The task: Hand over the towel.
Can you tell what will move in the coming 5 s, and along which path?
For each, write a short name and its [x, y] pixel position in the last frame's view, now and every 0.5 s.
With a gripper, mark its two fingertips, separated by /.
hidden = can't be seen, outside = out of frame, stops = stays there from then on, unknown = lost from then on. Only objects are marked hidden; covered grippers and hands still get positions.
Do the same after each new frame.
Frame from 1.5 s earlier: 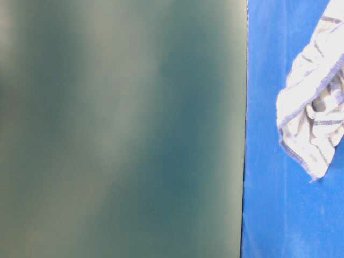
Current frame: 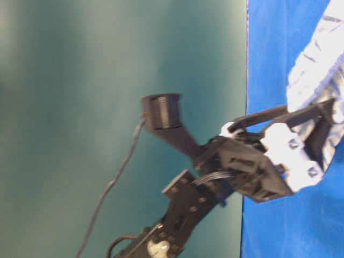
white towel with blue stripes: [326, 89] [258, 82] [190, 75] [135, 88] [107, 102] [109, 106] [110, 156] [109, 158] [109, 153] stops
left gripper: [334, 101]/[318, 98] [242, 97]/[230, 94] [149, 94]/[141, 90] [83, 117]/[76, 112] [53, 140]/[47, 135] [55, 141]/[49, 137] [55, 145]/[49, 141] [55, 148]/[49, 144] [55, 149]/[49, 145] [55, 168]/[46, 166] [42, 203]/[31, 209]
right gripper: outside outside outside outside outside [103, 67]/[112, 46] [121, 159]/[128, 132] [132, 182]/[134, 159] [138, 182]/[138, 172] stops

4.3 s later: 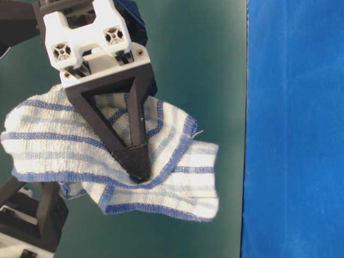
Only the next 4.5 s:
white towel with blue stripes: [112, 153] [111, 154] [117, 153] [204, 151] [272, 160] [299, 176] [320, 188] stops
left gripper: [60, 152]/[53, 146] [47, 189]/[37, 191] outside outside outside outside outside outside outside outside
right gripper: [141, 182]/[141, 173] [139, 181]/[139, 172] [147, 178]/[146, 169] [238, 163]/[236, 156] [299, 153]/[294, 147] [311, 150]/[303, 143] [319, 147]/[311, 141] outside outside outside

